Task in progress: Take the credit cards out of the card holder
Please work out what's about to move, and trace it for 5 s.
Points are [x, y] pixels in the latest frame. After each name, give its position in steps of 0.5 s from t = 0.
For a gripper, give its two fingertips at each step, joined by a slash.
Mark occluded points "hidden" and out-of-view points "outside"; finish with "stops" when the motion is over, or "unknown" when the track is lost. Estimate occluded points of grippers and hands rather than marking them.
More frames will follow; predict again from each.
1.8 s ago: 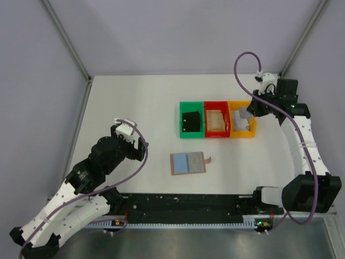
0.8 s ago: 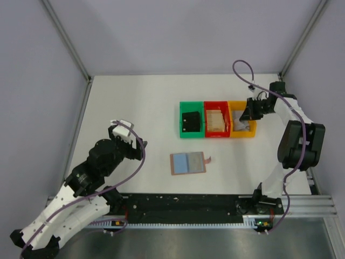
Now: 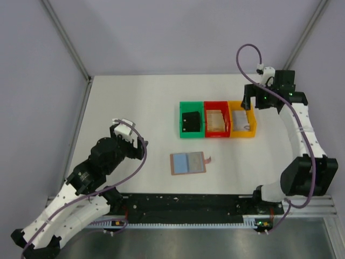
robot's left gripper: [131, 135]/[147, 142] [138, 137]/[154, 144] [153, 144]/[167, 147] [165, 154]/[177, 154] [170, 155]/[180, 155] [174, 163]/[183, 163] [175, 164]/[181, 163] [176, 164]/[181, 163] [174, 165]/[179, 164] [163, 155]/[167, 154] [175, 159]/[180, 158]
robot's right gripper: [241, 106]/[258, 103] [216, 124]/[232, 122] [196, 146]/[211, 141] [195, 152]/[209, 148] [197, 154]/[205, 153] [196, 159]/[201, 158] [196, 162]/[201, 162] [194, 163]/[197, 162] [182, 162]/[184, 161] [170, 163]/[173, 162] [196, 161]/[202, 160]

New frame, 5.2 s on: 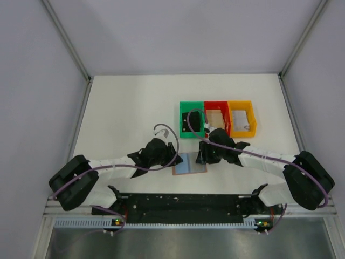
robot's left gripper: [179, 160]/[182, 160] [179, 163]/[181, 163] [180, 164]/[181, 163] [180, 164]/[181, 164] [176, 164]/[177, 164] [170, 160]/[171, 159] [180, 161]/[182, 160] [189, 163]/[192, 162] [190, 163]/[194, 162] [190, 164]/[191, 164] [188, 164]/[188, 164]
robot's right gripper: [197, 162]/[203, 161] [195, 161]/[201, 160] [192, 161]/[196, 161] [184, 162]/[187, 162] [179, 163]/[182, 163] [173, 155]/[176, 154] [193, 155]/[196, 154] [198, 159]/[201, 158] stops

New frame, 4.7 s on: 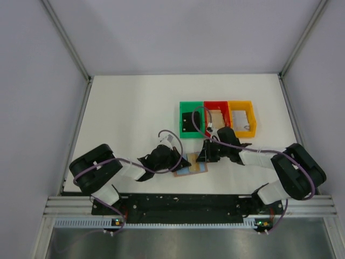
brown card holder with blue sleeves: [190, 164] [188, 163] [187, 162] [186, 161] [186, 160] [186, 160] [184, 161] stops
gold credit card: [194, 162] [191, 161] [191, 160] [191, 158] [190, 158] [190, 158] [187, 159] stops
robot's left gripper: [191, 164]/[191, 164] [188, 162]/[188, 162] [189, 161]/[189, 161] [184, 161]/[184, 161] [184, 161]/[184, 161] [187, 160]/[187, 160] [184, 160]/[184, 160] [184, 164]/[184, 164] stops
robot's right gripper: [197, 161]/[199, 160] [195, 161]/[198, 161] [195, 159]/[196, 159] [198, 158]/[198, 158] [195, 156]/[196, 156] [193, 157]/[193, 157] [195, 157]/[195, 157] [194, 158]/[196, 158] [192, 161]/[194, 161] [190, 159]/[190, 159] [190, 157]/[190, 157]

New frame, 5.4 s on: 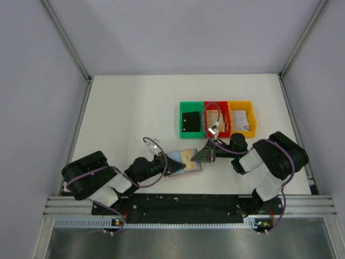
brown card holder with blue sleeves: [184, 162] [185, 163] [184, 162] [186, 161] [192, 163] [195, 164] stops
gold credit card: [188, 160] [188, 160] [189, 160] [187, 157] [183, 156] [182, 157] [186, 158] [192, 162] [195, 159] [208, 142] [222, 122]
robot's left gripper: [185, 165]/[186, 165] [185, 165]/[186, 165] [185, 165]/[185, 165] [184, 161]/[184, 161] [173, 165]/[173, 165] [173, 163]/[173, 163] [182, 163]/[182, 163] [186, 163]/[186, 163] [185, 164]/[185, 164] [144, 133]/[161, 139] [117, 132]/[138, 134]
robot's right gripper: [191, 158]/[191, 158] [191, 158]/[191, 158] [192, 158]/[192, 158] [194, 157]/[194, 157] [195, 159]/[195, 159] [202, 152]/[208, 153] [197, 155]/[203, 147] [192, 155]/[192, 145] [192, 157]/[192, 157] [204, 135]/[204, 135] [225, 115]/[225, 115]

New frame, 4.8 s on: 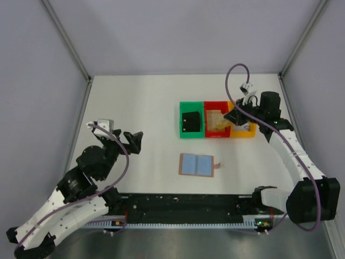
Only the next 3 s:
gold credit card: [224, 123] [219, 121] [217, 122] stops
robot's left gripper: [121, 130]/[142, 132] [108, 133]/[130, 132] [106, 133]/[128, 132] [107, 134]/[128, 132] [102, 135]/[123, 132] [83, 139]/[102, 133] [84, 141]/[104, 134]
robot's right gripper: [224, 116]/[224, 116] [221, 116]/[221, 116] [214, 119]/[214, 119] [219, 115]/[223, 115] [237, 108]/[252, 108] [273, 117]/[298, 122] [277, 121]/[302, 128]

